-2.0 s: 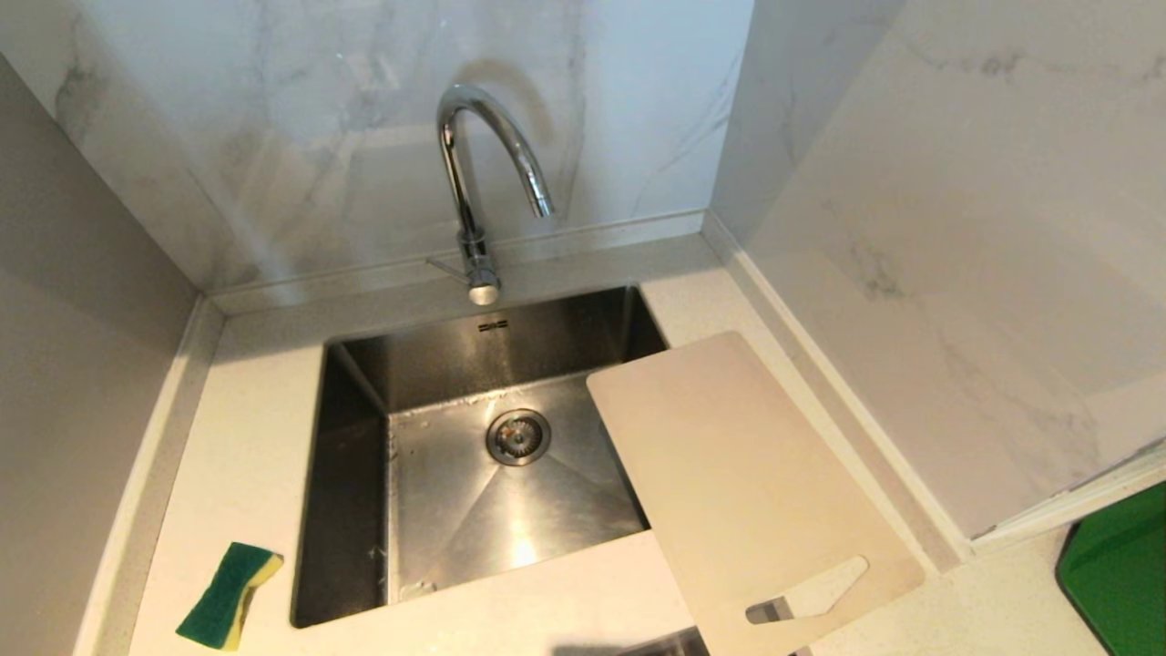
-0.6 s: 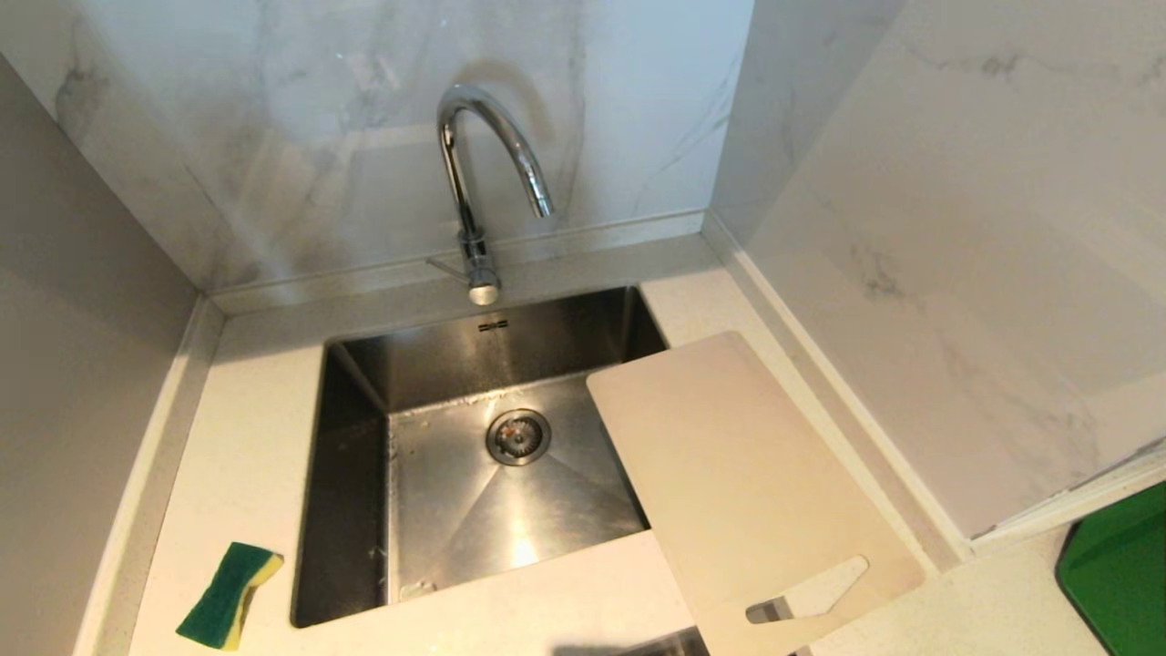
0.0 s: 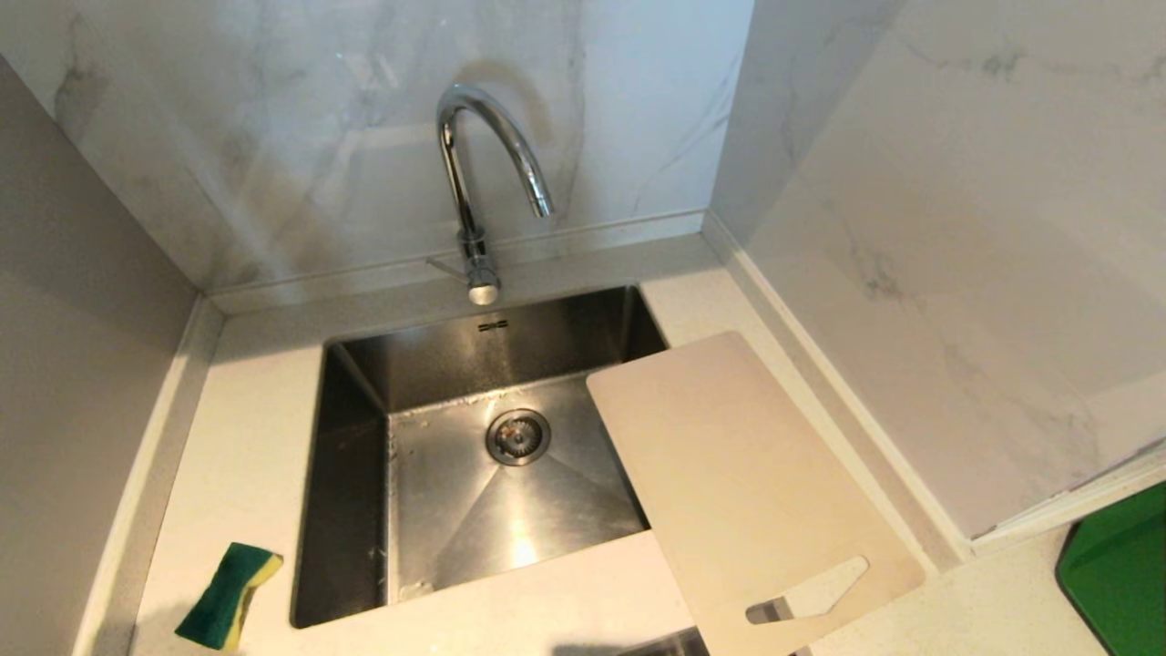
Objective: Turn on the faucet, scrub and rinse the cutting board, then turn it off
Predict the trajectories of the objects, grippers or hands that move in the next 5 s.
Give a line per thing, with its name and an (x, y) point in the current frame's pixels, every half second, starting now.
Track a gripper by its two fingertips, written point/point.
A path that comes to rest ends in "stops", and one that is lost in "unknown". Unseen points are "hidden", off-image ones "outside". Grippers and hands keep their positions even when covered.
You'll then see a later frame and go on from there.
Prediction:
robot's left gripper: outside outside (77, 246)/(79, 246) (181, 227)/(183, 227) (273, 215)/(274, 216) (352, 217)/(353, 217) (411, 234)/(412, 234) (412, 242)/(449, 228) (398, 262)/(455, 235) (382, 266)/(449, 232) (370, 270)/(438, 229)

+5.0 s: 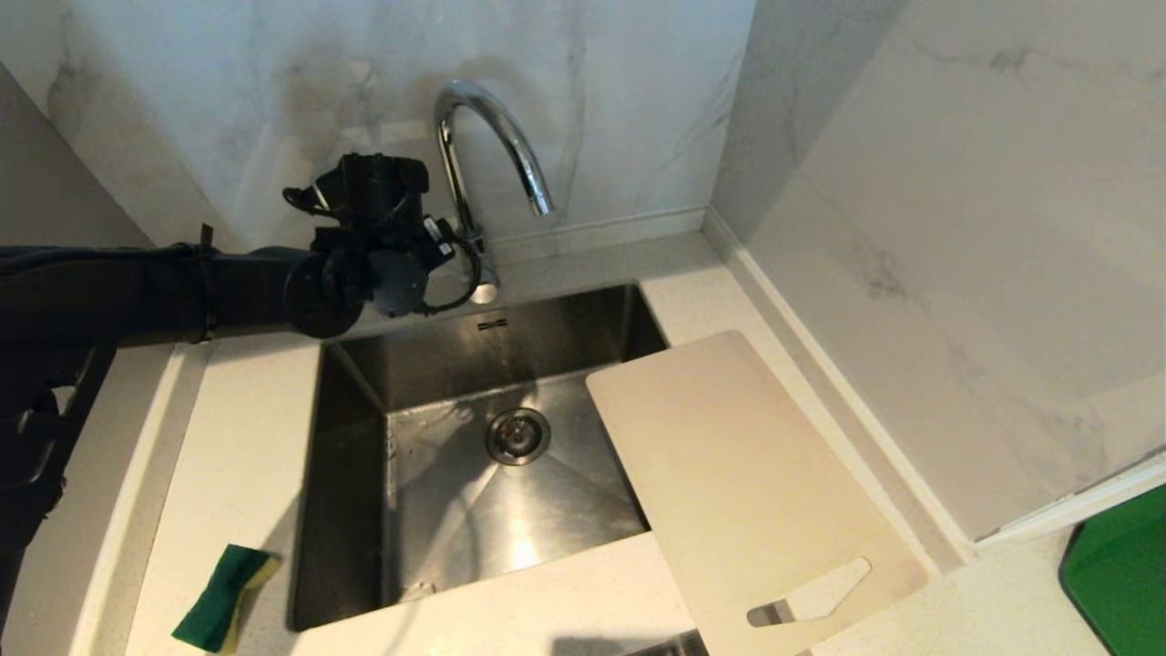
robot's left gripper: (370, 270)/(438, 229) (374, 279)/(439, 236) (379, 297)/(441, 256) (377, 303)/(438, 263) (376, 318)/(439, 279) (375, 330)/(438, 291) (379, 320)/(444, 281) (355, 282)/(429, 241) (319, 242)/(405, 195) (288, 259)/(384, 215) (271, 333)/(347, 309)

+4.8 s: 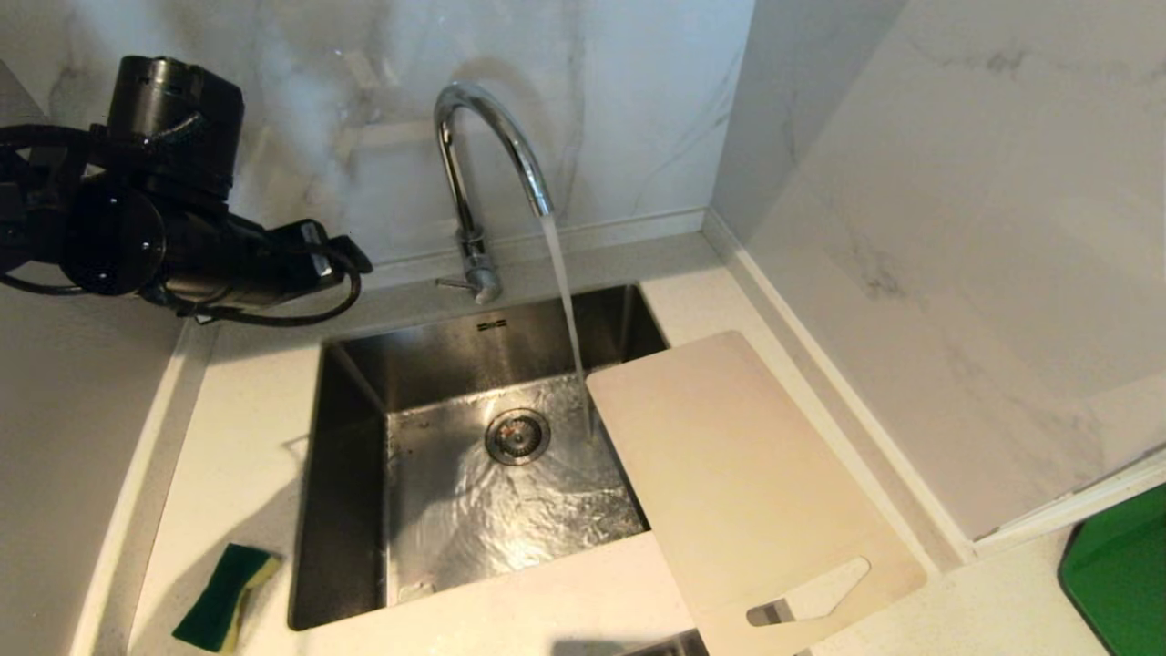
robot's left gripper: (263, 303)/(364, 268) (277, 388)/(319, 375) (266, 488)/(268, 487) (228, 526)/(269, 518) (180, 563)/(256, 558) (172, 569)/(261, 563) (180, 571)/(271, 564) (176, 580)/(268, 576) (172, 584)/(265, 580) stops

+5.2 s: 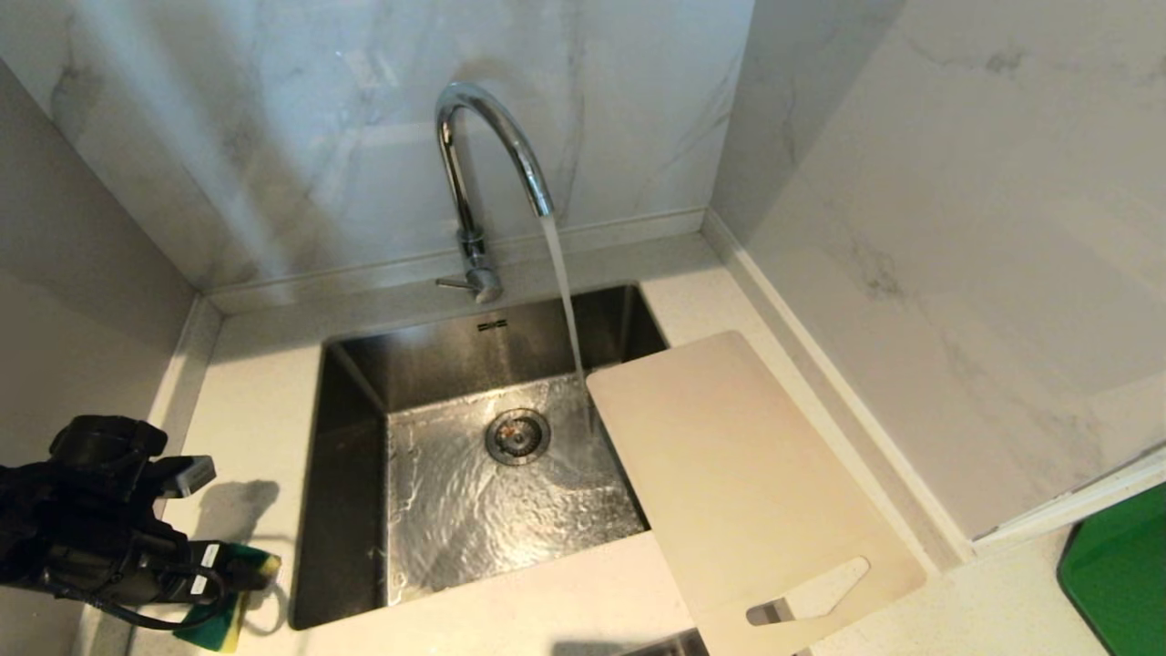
green and yellow sponge: (228, 596) (211, 598) (202, 576) (174, 538) (136, 487) (95, 444) (42, 456) (48, 577) (73, 645) (60, 641) (33, 632)
robot's left gripper: (178, 590)/(258, 586) (218, 587)/(222, 587) (215, 568)/(217, 568) (189, 534)/(192, 534) (141, 479)/(144, 478) (99, 430)/(102, 430) (42, 433)/(45, 433) (51, 564)/(53, 564) (83, 646)/(85, 646) (70, 638)/(72, 638) (44, 630)/(47, 631)

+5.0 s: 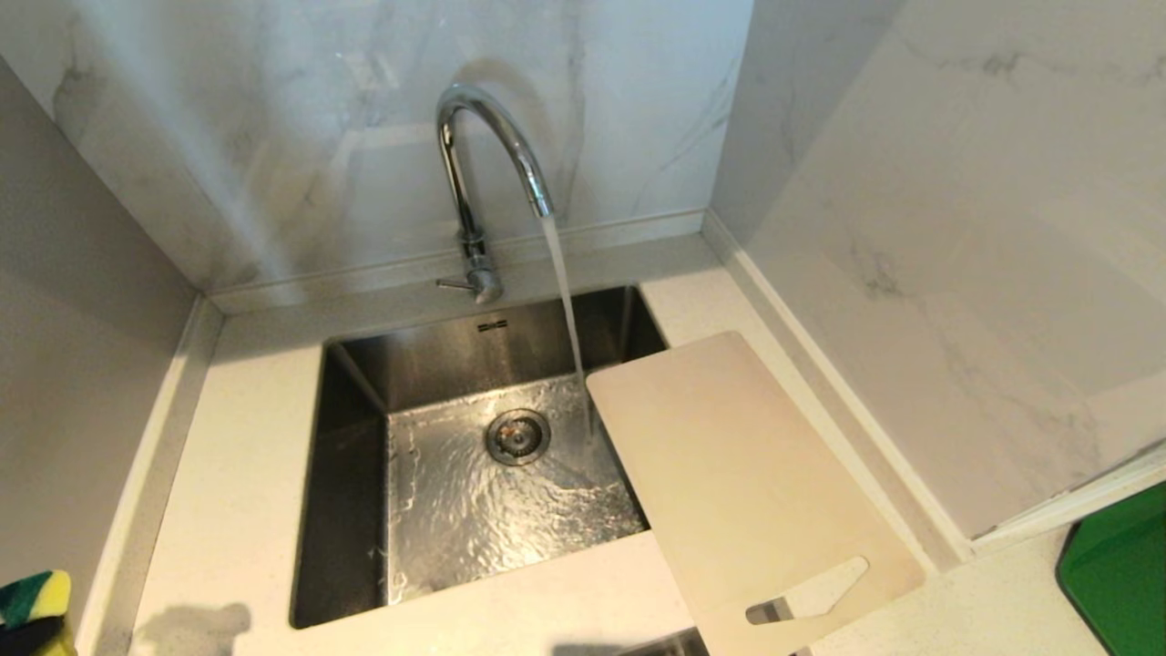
robot's left gripper: (44, 630)/(47, 631) outside outside outside outside stops
robot's right gripper: outside outside outside outside outside outside outside outside outside (1101, 470)/(1104, 470) (962, 507)/(963, 506)

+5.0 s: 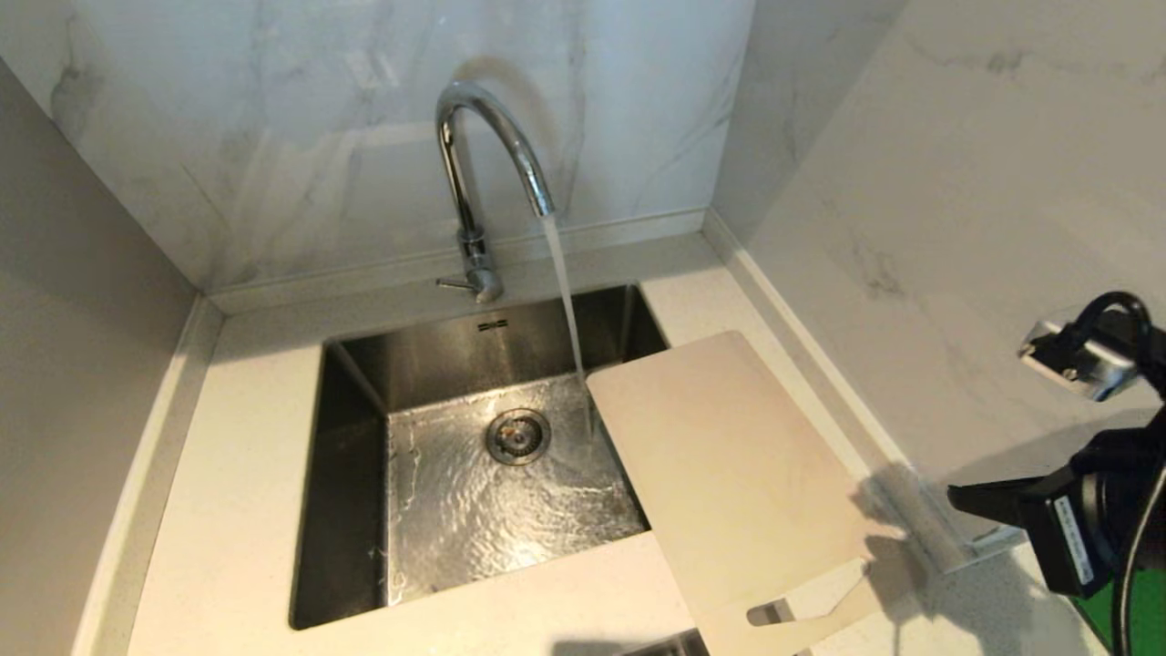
robot's right gripper: (962, 507)/(963, 506) (938, 577)/(939, 576) (928, 604)/(928, 602) (919, 641)/(919, 639) (894, 654)/(898, 590) outside/(849, 581) outside/(836, 595) outside/(824, 613) outside/(794, 606) outside/(787, 614) outside/(778, 613)

